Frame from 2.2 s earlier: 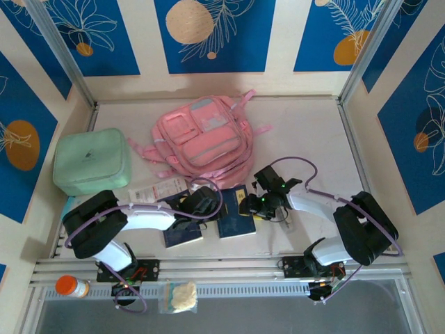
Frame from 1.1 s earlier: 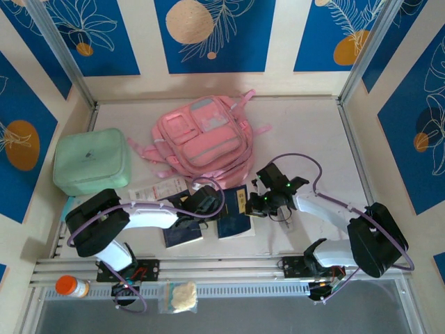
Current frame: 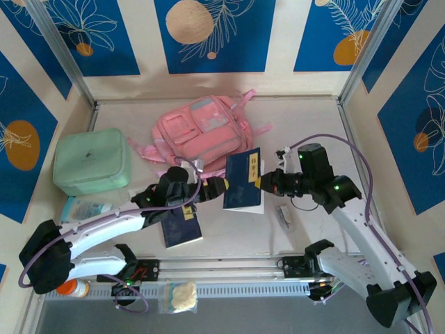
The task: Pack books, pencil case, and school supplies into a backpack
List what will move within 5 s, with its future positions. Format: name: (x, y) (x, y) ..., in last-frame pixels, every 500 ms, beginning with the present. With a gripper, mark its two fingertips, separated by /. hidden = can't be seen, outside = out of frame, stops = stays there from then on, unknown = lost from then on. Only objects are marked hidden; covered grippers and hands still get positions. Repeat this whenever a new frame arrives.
pink backpack: (204, 142) (204, 142) (204, 142) (204, 142) (204, 142) (204, 142) (204, 142) (204, 142) (206, 144) (210, 148) (214, 153)
thin blue book with yellow label: (243, 180) (241, 171) (239, 163) (246, 161) (256, 161) (264, 162) (268, 164) (272, 166) (277, 168) (269, 167) (253, 164)
left gripper: (229, 184)/(226, 189) (233, 179)/(230, 183) (236, 174)/(234, 176) (235, 170)/(233, 173) (233, 166)/(230, 171) (232, 162)/(229, 168) (233, 159)/(228, 165) (234, 156)/(228, 162) (235, 150)/(231, 154) (234, 145)/(232, 147) (234, 142)/(232, 144)
right gripper: (254, 183)/(257, 186) (254, 177)/(259, 183) (253, 172)/(261, 180) (257, 171)/(264, 179) (263, 172)/(268, 178) (269, 174)/(272, 177) (273, 176)/(275, 179) (276, 177)/(278, 180) (279, 180)/(282, 183) (271, 178)/(274, 181) (256, 172)/(258, 175)

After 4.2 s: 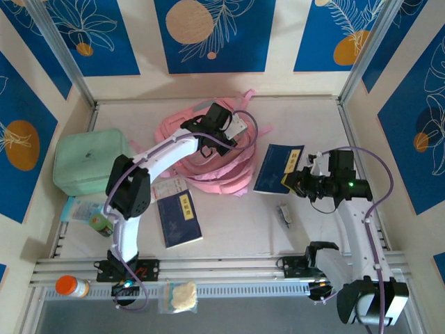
pink backpack: (207, 145) (211, 150) (216, 156) (219, 160) stops
thin blue book with yellow label: (279, 169) (263, 166) (247, 163) (234, 161) (233, 161) (228, 150) hidden hidden hidden hidden hidden
left gripper: (234, 147)/(232, 149) (234, 144)/(232, 146) (234, 141)/(232, 143) (234, 139)/(232, 141) (233, 139)/(231, 141) (232, 137)/(230, 140) (232, 141)/(229, 144) (233, 154)/(229, 159) (214, 171)/(211, 178) (180, 204)/(178, 211) (174, 215)/(172, 221)
right gripper: (281, 182)/(283, 184) (265, 176)/(267, 178) (250, 170)/(252, 172) (240, 165)/(244, 170) (237, 182)/(240, 186) (234, 169)/(237, 172) (243, 170)/(245, 174) (254, 177)/(256, 182) (240, 189)/(242, 194) (213, 203)/(216, 208) (203, 205)/(206, 210)

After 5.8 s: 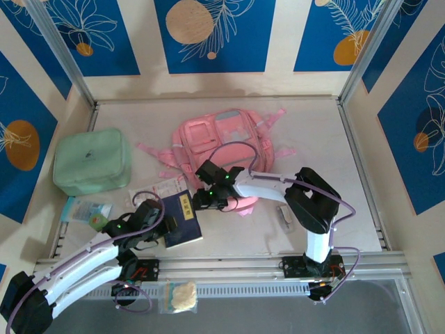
thick navy book with yellow label: (179, 219) (179, 219) (179, 218) (179, 218) (179, 218) (181, 213) (186, 194) (196, 172) (201, 163) (203, 159) (208, 154)
left gripper: (176, 223)/(173, 228) (175, 223)/(172, 228) (175, 223)/(172, 228) (175, 223)/(172, 228) (175, 223)/(173, 228) (175, 219)/(173, 224) (172, 198)/(170, 204) (184, 183)/(180, 190) (197, 177)/(193, 182) (200, 173)/(197, 176) (204, 168)/(201, 171)
right gripper: (193, 202)/(197, 209) (186, 212)/(194, 218) (181, 210)/(190, 216) (184, 210)/(189, 214) (185, 208)/(188, 212) (188, 205)/(190, 208) (195, 191)/(198, 194) (209, 172)/(211, 175) (215, 165)/(219, 169) (217, 165)/(223, 170) (219, 165)/(226, 172)

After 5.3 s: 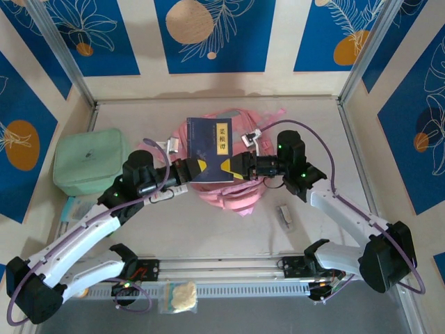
thick navy book with yellow label: (210, 150) (217, 149) (257, 142) (277, 154) (280, 158) (284, 158) (263, 166) (236, 164) (228, 158) (227, 153) hidden
left gripper: (207, 165)/(203, 168) (207, 167)/(203, 172) (220, 171)/(216, 178) (236, 175)/(229, 183) (239, 176)/(232, 182) (237, 164)/(233, 167) (232, 149)/(230, 151) (228, 144)/(226, 147) stops
right gripper: (220, 166)/(228, 173) (227, 164)/(232, 168) (263, 156)/(265, 159) (278, 167)/(280, 170) (281, 170)/(283, 173) (285, 170)/(287, 173) (268, 177)/(270, 180) (243, 172)/(245, 175) (236, 170)/(239, 175) (240, 168)/(244, 173) (249, 169)/(251, 173)

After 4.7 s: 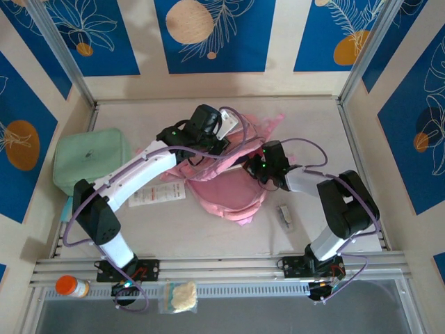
pink backpack: (220, 164) (222, 164) (223, 164) (223, 164) (223, 164) (223, 164) (227, 158) (230, 153) (228, 153) (207, 146) (204, 144)
left gripper: (227, 145)/(225, 148) (229, 150)/(227, 152) (203, 164)/(201, 169) (187, 172)/(183, 181) (185, 171)/(177, 185) (185, 170)/(178, 178) (193, 170)/(190, 173) (201, 171)/(198, 174) (200, 173)/(197, 176) (200, 177)/(197, 180) (202, 178)/(200, 181)
right gripper: (243, 166)/(245, 169) (252, 170)/(255, 175) (241, 193)/(244, 198) (229, 206)/(232, 212) (215, 205)/(218, 212) (218, 201)/(220, 209) (239, 178)/(241, 183) (236, 176)/(239, 182) (225, 188)/(227, 195) (227, 172)/(229, 177) (221, 182)/(225, 188)

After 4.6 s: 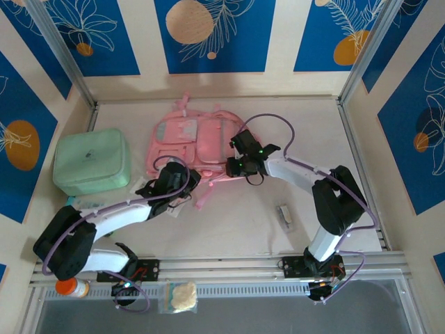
pink backpack: (202, 144) (205, 145) (207, 146) (208, 146) (209, 146) (209, 146) (204, 148) (204, 147) (208, 145) (212, 144) (212, 144)
left gripper: (200, 178)/(197, 181) (203, 178)/(200, 180) (205, 177)/(202, 180) (206, 175)/(204, 178) (207, 174)/(204, 177) (207, 174)/(204, 177) (197, 171)/(194, 174) (189, 166)/(181, 175) (199, 168)/(188, 184) (210, 171)/(197, 192) (213, 178)/(210, 191)
right gripper: (227, 168)/(229, 173) (220, 185)/(223, 192) (212, 186)/(216, 195) (211, 180)/(214, 187) (213, 178)/(216, 182) (215, 177)/(216, 181) (234, 175)/(235, 179) (234, 178)/(236, 182) (225, 183)/(227, 186) (218, 186)/(220, 190) (218, 187)/(219, 191)

